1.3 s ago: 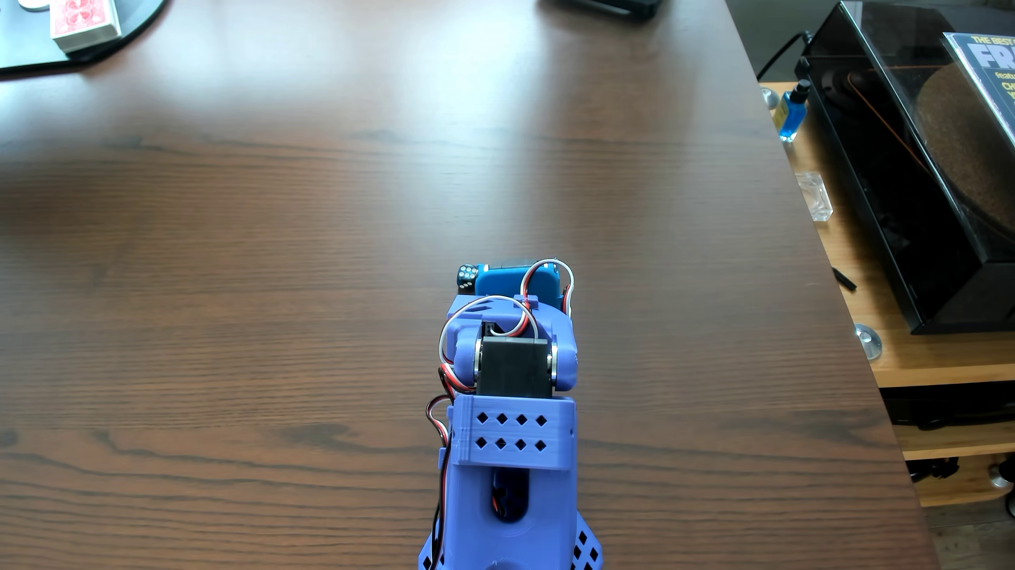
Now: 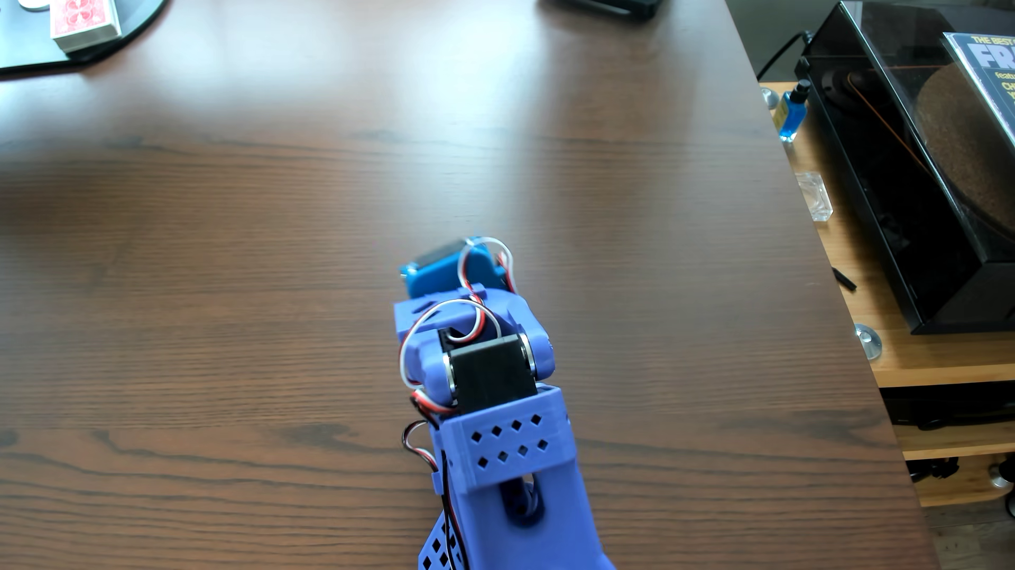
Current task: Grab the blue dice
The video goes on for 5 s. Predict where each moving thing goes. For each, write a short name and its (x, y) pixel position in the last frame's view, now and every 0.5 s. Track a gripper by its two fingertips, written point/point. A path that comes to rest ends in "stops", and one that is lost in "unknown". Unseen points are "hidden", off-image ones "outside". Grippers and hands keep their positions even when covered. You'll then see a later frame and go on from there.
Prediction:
robot gripper: (462, 301)/(466, 315) (439, 259)/(444, 274) (437, 235)/(443, 260) (447, 227)/(456, 265) (452, 229)/(461, 273) (457, 231)/(466, 281) (462, 233)/(470, 289) (466, 235)/(473, 292) (474, 231)/(480, 289) (466, 238)/(473, 289) (474, 261)/(477, 291)

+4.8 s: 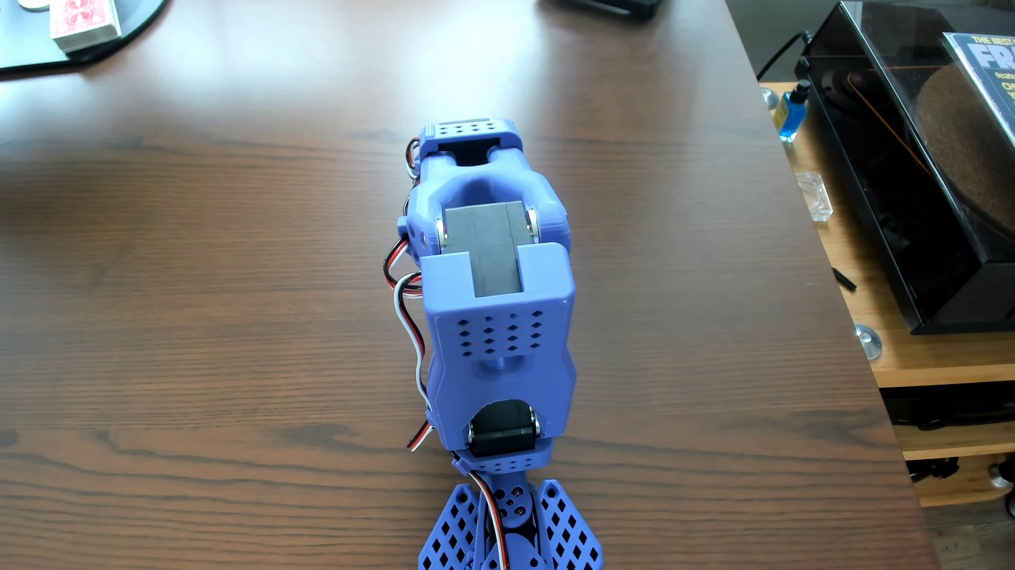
robot gripper: (474, 258)/(477, 291) (474, 264)/(477, 291) (466, 152)/(469, 177) (491, 65)/(492, 94) (547, 78)/(545, 108) (612, 106)/(605, 134) (624, 90)/(609, 158) (589, 121)/(578, 184) (546, 168)/(541, 210) (503, 215)/(504, 235) (495, 230)/(497, 254)

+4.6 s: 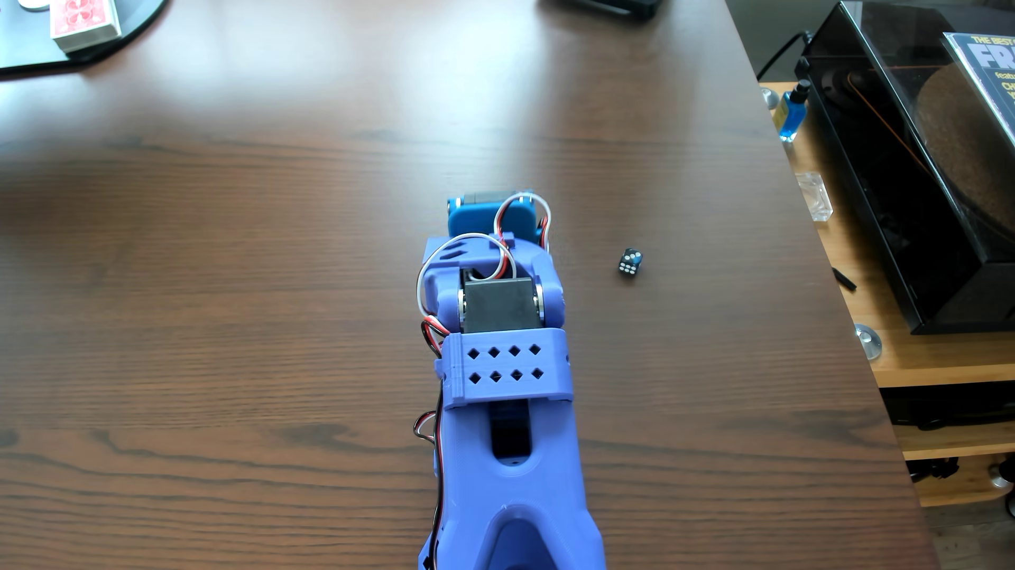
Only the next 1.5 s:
robot gripper: (495, 225)/(496, 241) (495, 232)/(498, 258) (496, 238)/(499, 275) (496, 242)/(500, 285)

